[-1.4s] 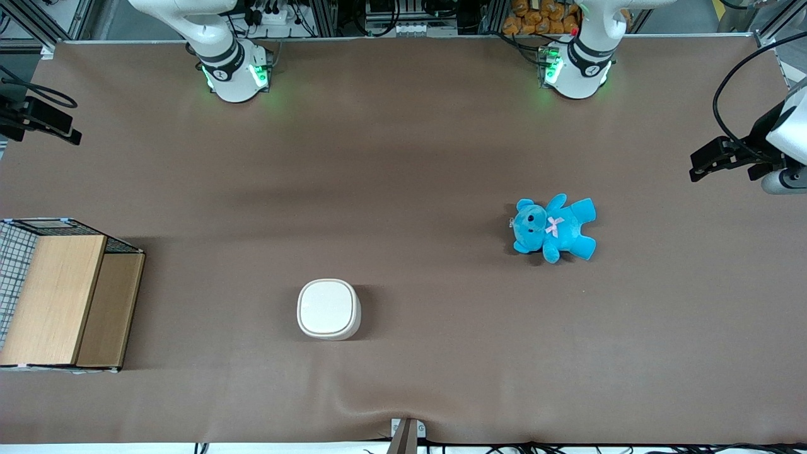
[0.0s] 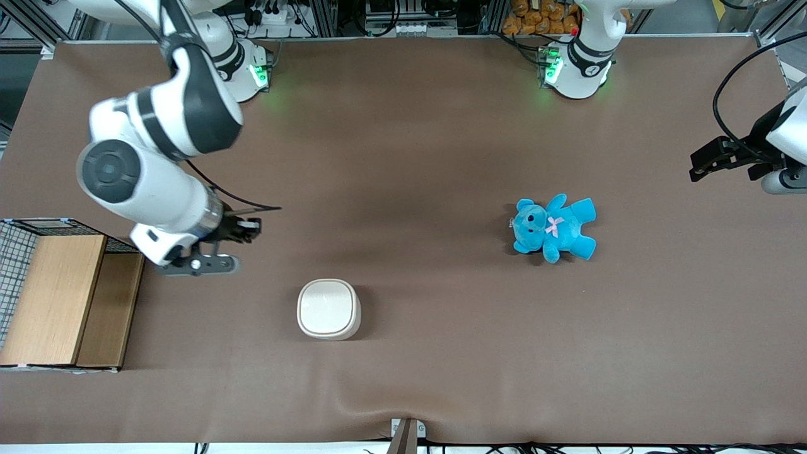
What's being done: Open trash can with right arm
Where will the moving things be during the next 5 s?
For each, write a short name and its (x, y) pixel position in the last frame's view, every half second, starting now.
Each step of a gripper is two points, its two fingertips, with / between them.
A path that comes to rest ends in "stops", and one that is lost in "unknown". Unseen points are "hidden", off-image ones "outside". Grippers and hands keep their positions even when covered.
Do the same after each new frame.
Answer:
gripper: (242, 239)/(251, 239) (294, 287)/(294, 287) (318, 295)/(318, 295) (321, 299)/(321, 299) (290, 272)/(290, 272) (261, 270)/(261, 270) (308, 303)/(309, 303) (314, 302)/(315, 302) (318, 306)/(319, 306) (309, 290)/(310, 290) (276, 265)/(276, 265)

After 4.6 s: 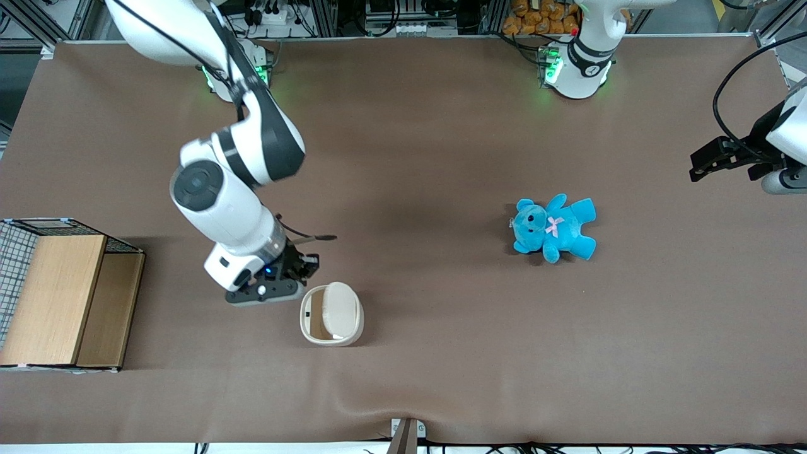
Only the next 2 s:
gripper: (304, 282)/(304, 282) (256, 257)/(257, 257) (155, 215)/(156, 215) (88, 161)/(91, 161) (48, 141)/(88, 139)

